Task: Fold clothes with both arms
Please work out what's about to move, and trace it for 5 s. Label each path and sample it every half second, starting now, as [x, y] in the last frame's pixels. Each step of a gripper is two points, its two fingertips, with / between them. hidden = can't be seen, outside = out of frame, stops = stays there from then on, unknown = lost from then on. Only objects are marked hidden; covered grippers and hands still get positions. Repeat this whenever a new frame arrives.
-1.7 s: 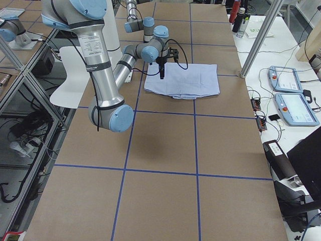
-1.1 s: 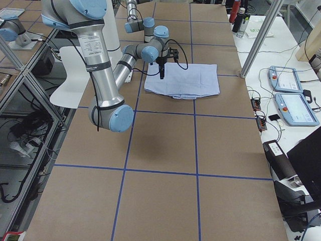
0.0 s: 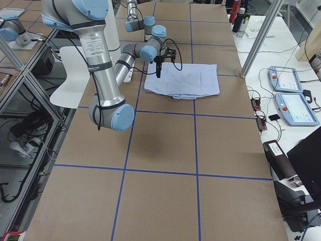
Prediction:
robot's right gripper: [160, 68]/[159, 78] [156, 69]/[153, 78] [156, 74]/[151, 82] [152, 78]/[147, 85] [150, 81]/[145, 88] [150, 83]/[145, 90] [149, 84]/[144, 91] [149, 84]/[144, 91] [149, 85]/[145, 90] [147, 86]/[146, 88] [147, 86]/[146, 87]

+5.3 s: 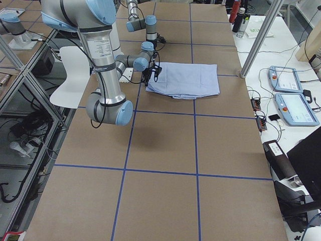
light blue striped shirt: [183, 80] [183, 80] [175, 76] [166, 72] [161, 71] [156, 70] [156, 71] [160, 72] [164, 73] [169, 73] [170, 73]
robot's left gripper: [153, 63]/[153, 63] [153, 61]/[154, 61] [151, 54]/[151, 54] [143, 44]/[143, 44] [130, 37]/[130, 37] [135, 34]/[135, 34] [148, 38]/[148, 38] [161, 41]/[161, 41] [173, 50]/[173, 50] [181, 53]/[182, 53] [186, 57]/[186, 57]
robot's right gripper: [147, 86]/[146, 86] [146, 81]/[146, 81] [143, 76]/[142, 76] [137, 67]/[136, 67] [126, 57]/[126, 57] [128, 60]/[128, 60] [138, 61]/[138, 61] [153, 67]/[153, 67] [166, 70]/[165, 70] [175, 72]/[174, 72] [178, 76]/[178, 76]

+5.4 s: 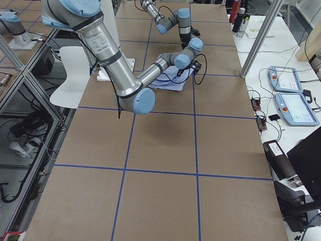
robot's left gripper: [187, 57]/[187, 57] [190, 53]/[193, 55] [191, 50]/[196, 53] [191, 50]/[196, 53] [190, 49]/[195, 53] [190, 46]/[194, 50] [190, 45]/[195, 49] [190, 45]/[195, 49] [190, 45]/[194, 48] [191, 44]/[195, 48] [190, 41]/[193, 44]
robot's right gripper: [178, 76]/[178, 77] [182, 75]/[179, 80] [184, 71]/[181, 81] [180, 70]/[180, 81] [178, 73]/[180, 83] [175, 75]/[177, 83] [174, 79]/[175, 83] [175, 81]/[175, 81] [181, 81]/[181, 81] [183, 83]/[183, 84] [191, 81]/[193, 90]

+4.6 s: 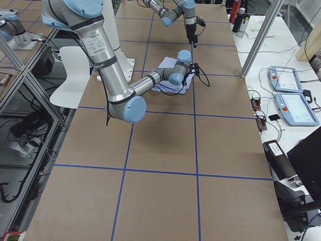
robot's left gripper: [191, 44]/[195, 48] [190, 40]/[193, 43] [187, 26]/[187, 30] [192, 10]/[190, 16] outside/[192, 1] outside outside/[188, 1] outside outside stops
robot's right gripper: [183, 83]/[183, 84] [193, 81]/[194, 91] [202, 94]/[206, 106] [196, 117]/[202, 130] [189, 137]/[196, 153] [181, 148]/[187, 165] [176, 155]/[181, 173] [175, 159]/[178, 177] [175, 159]/[178, 177] [174, 159]/[175, 177] [171, 162]/[171, 180]

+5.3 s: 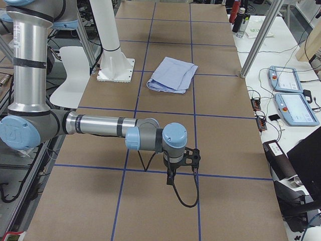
robot's right gripper: [173, 162]/[171, 181] [173, 157]/[170, 175] [171, 153]/[168, 170] [171, 153]/[167, 170] [171, 153]/[167, 170] [171, 153]/[167, 170] [170, 155]/[166, 172] [169, 155]/[165, 172] stops

